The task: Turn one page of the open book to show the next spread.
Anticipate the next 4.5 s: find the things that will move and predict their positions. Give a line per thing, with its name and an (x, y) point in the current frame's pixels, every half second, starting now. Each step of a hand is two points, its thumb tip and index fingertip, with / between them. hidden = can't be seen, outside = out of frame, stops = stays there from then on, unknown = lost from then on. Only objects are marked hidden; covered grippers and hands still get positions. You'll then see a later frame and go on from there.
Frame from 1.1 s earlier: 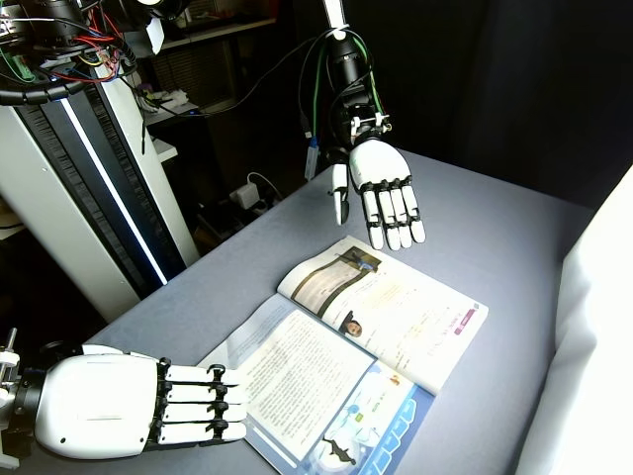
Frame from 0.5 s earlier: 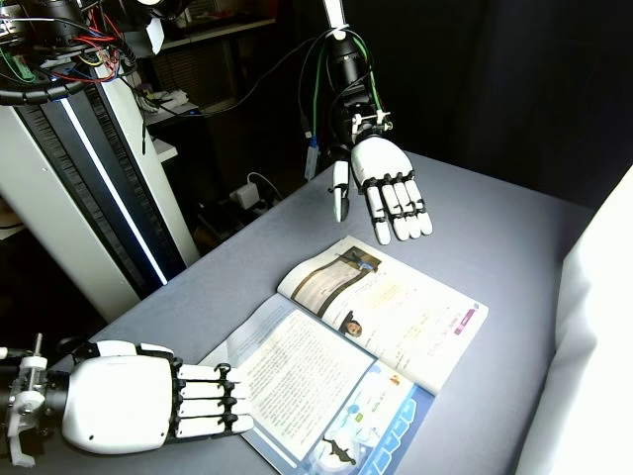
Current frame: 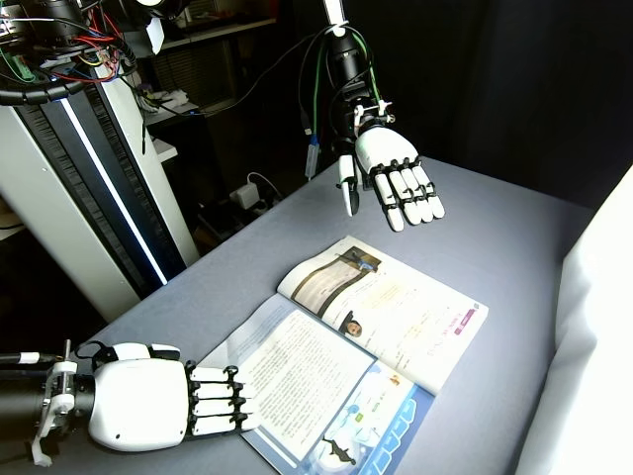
printed book page: (315, 391) (318, 382) (343, 354) (375, 315) (390, 310) (393, 305) (389, 304) (383, 309) stops
left white robot hand: (178, 353)/(249, 376) (191, 350)/(261, 371) (231, 323)/(300, 335) (273, 280)/(334, 284) (297, 236)/(364, 227) (301, 217)/(377, 199) (284, 232)/(367, 218) (244, 273)/(331, 275) (200, 312)/(282, 337) (178, 325)/(255, 361)
right white robot hand: (352, 215)/(399, 230) (350, 208)/(400, 221) (355, 204)/(404, 214) (358, 195)/(411, 197) (351, 175)/(417, 166) (341, 166)/(409, 149) (340, 164)/(407, 145) (342, 173)/(407, 159) (335, 199)/(401, 203) (333, 213)/(391, 226)

